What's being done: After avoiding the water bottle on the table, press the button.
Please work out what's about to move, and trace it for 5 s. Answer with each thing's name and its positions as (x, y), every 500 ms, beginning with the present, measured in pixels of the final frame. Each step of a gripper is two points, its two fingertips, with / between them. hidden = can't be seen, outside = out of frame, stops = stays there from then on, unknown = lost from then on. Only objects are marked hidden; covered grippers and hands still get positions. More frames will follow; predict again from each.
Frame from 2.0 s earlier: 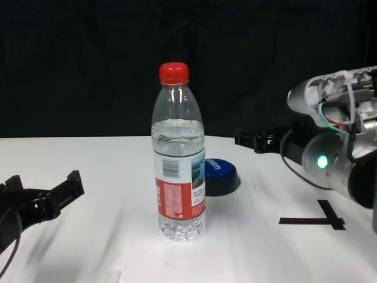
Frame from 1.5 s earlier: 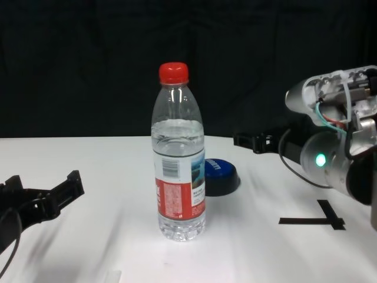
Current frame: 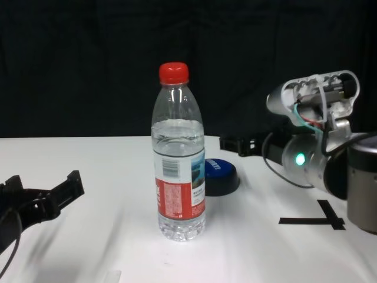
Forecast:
robot's right gripper: (220, 131)/(259, 126) (214, 133)/(253, 128) (210, 135)/(249, 130) (208, 141)/(247, 135) (209, 148)/(247, 141) (209, 153)/(248, 147) (209, 155)/(248, 149) (210, 143)/(249, 137) (214, 127)/(253, 122) (220, 118)/(260, 115) (228, 117)/(269, 114)

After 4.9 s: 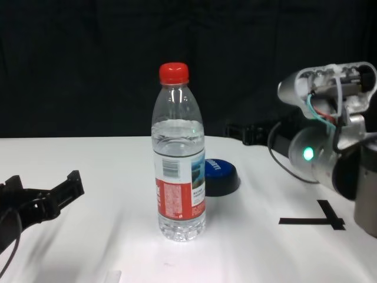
robot's right gripper: (226, 117)/(268, 114) (233, 118)/(275, 116) (238, 122)/(282, 120) (247, 127)/(292, 125) (256, 133)/(302, 131) (261, 141)/(308, 138) (262, 150)/(309, 146) (260, 157)/(307, 153) (260, 159)/(309, 155) (264, 159)/(313, 154) (266, 159)/(315, 154)

